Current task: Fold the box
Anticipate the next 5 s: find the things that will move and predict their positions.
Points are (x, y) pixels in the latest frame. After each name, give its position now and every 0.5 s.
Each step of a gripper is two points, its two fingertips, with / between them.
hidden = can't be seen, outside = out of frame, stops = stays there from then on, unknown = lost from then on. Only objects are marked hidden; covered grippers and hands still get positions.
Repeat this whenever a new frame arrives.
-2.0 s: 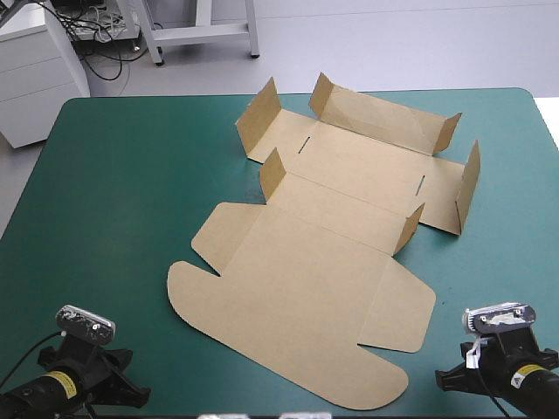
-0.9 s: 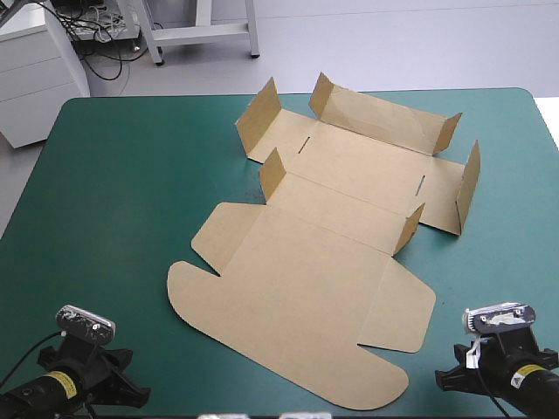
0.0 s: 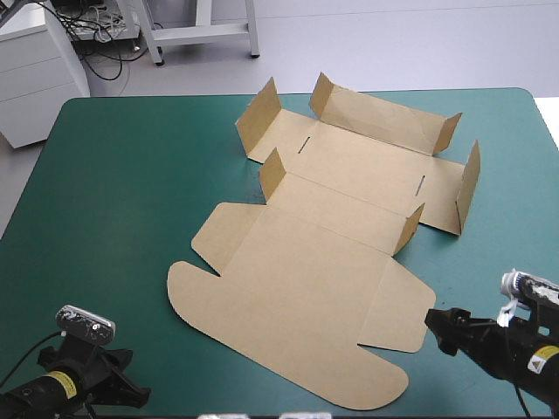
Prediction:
brown cardboard box: (325, 244) (325, 244) (325, 244) (325, 244) (326, 247) (346, 244) (354, 226) (345, 221) (310, 250) (318, 272) (321, 272)
right gripper: (429, 325)/(431, 312) (402, 270)/(412, 256) (383, 219)/(399, 206) (395, 226)/(412, 217) (408, 228)/(412, 225) (410, 181)/(414, 178) (399, 146)/(402, 142) (358, 134)/(358, 128) (308, 159)/(308, 154) (307, 175)/(307, 169) (312, 170)/(312, 161)

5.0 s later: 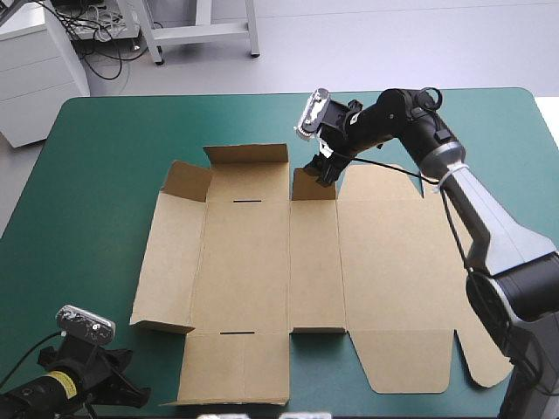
left gripper: (125, 352)/(131, 354) (125, 352)/(131, 354) (125, 352)/(131, 354) (125, 354)/(131, 356) (109, 321)/(113, 325) (120, 269)/(134, 283) (138, 223)/(164, 243) (100, 202)/(104, 211) (94, 222)/(80, 236) (127, 253)/(101, 266) (153, 259)/(118, 278)
right gripper: (307, 173)/(305, 164) (367, 148)/(376, 136) (455, 151)/(471, 143) (484, 243)/(502, 237) (491, 283)/(509, 278) stops

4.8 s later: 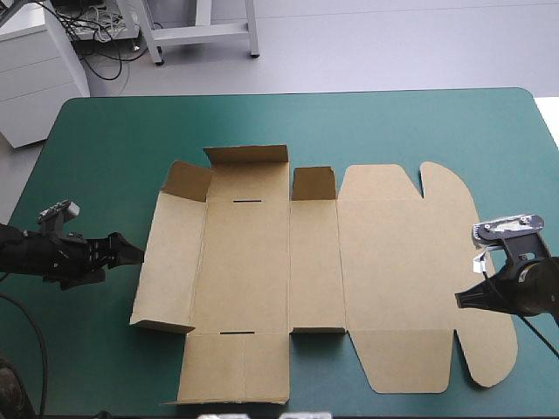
brown cardboard box: (321, 272) (321, 272) (321, 272) (324, 267) (329, 260) (331, 252) (332, 243) (326, 253) (311, 278) (300, 288) (293, 295)
left gripper: (144, 257)/(109, 276) (167, 264)/(132, 281) (189, 271)/(154, 287) (193, 269)/(170, 281) (193, 265)/(185, 272) (200, 233)/(199, 238) (212, 184)/(213, 189) (234, 166)/(236, 172) (259, 183)/(260, 190) (254, 193)/(254, 200) (249, 201)/(249, 208)
right gripper: (493, 286)/(511, 281) (493, 286)/(511, 281) (493, 286)/(511, 281) (492, 287)/(511, 281) (492, 287)/(510, 282) (497, 279)/(516, 273) (504, 265)/(524, 259) (507, 257)/(528, 250) (506, 255)/(527, 249) (506, 255)/(527, 249) (499, 246)/(518, 237)

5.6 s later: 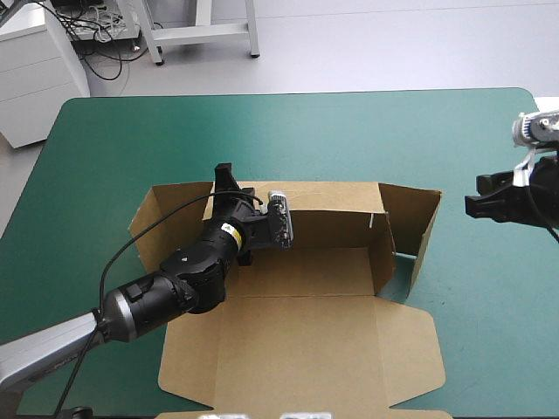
right gripper: (469, 204)/(480, 181) (431, 178)/(439, 157) (411, 181)/(420, 161) (399, 159)/(409, 138) (394, 127)/(402, 106) (388, 139)/(392, 118) (394, 155)/(397, 135) (405, 190)/(406, 172) (404, 212)/(407, 194) (391, 228)/(400, 207) (378, 248)/(389, 226)

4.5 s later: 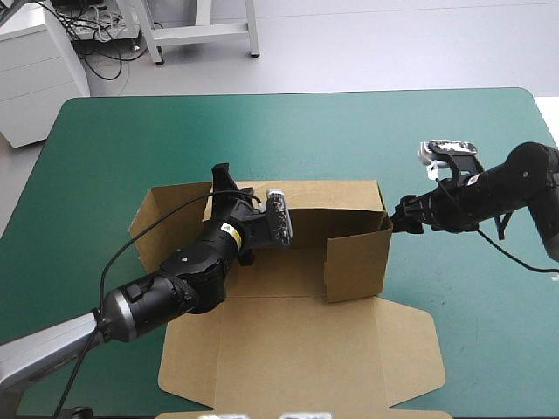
brown cardboard box: (287, 297) (287, 297) (287, 297) (286, 296) (288, 296) (290, 297) (291, 297) (291, 297) (291, 297) (294, 297) (302, 294)
left gripper: (247, 201)/(247, 208) (247, 201)/(247, 208) (247, 201)/(247, 208) (247, 201)/(247, 208) (250, 197)/(253, 214) (254, 190)/(263, 225) (285, 220)/(292, 265) (291, 261)/(296, 309) (174, 154)/(208, 192) (116, 159)/(143, 201) (99, 163)/(122, 203)
right gripper: (391, 227)/(400, 206) (379, 247)/(390, 225) (357, 256)/(370, 235) (348, 251)/(362, 232) (355, 246)/(368, 231) (363, 243)/(372, 235) (367, 239)/(374, 234) (367, 239)/(374, 234) (367, 239)/(374, 234) (368, 238)/(375, 233) (378, 230)/(385, 225)

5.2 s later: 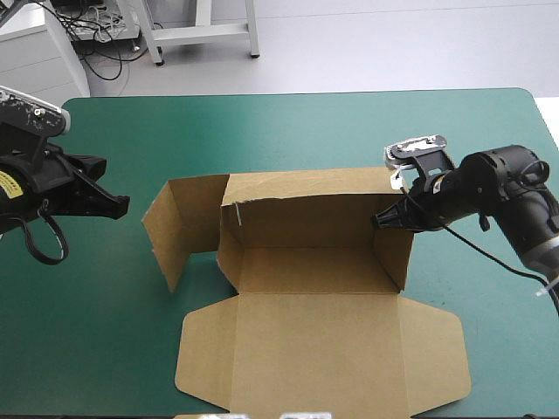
brown cardboard box: (307, 292) (308, 289) (307, 284) (307, 283) (307, 283) (307, 283) (306, 282) (317, 281) (327, 289) stops
right gripper: (385, 224)/(392, 220) (382, 213)/(389, 210) (377, 199)/(384, 196) (358, 185)/(373, 174) (360, 173)/(371, 155) (361, 215)/(375, 202) (376, 208)/(385, 204) (390, 204)/(397, 201) (390, 208)/(397, 206) (377, 188)/(391, 182) (381, 166)/(395, 155)

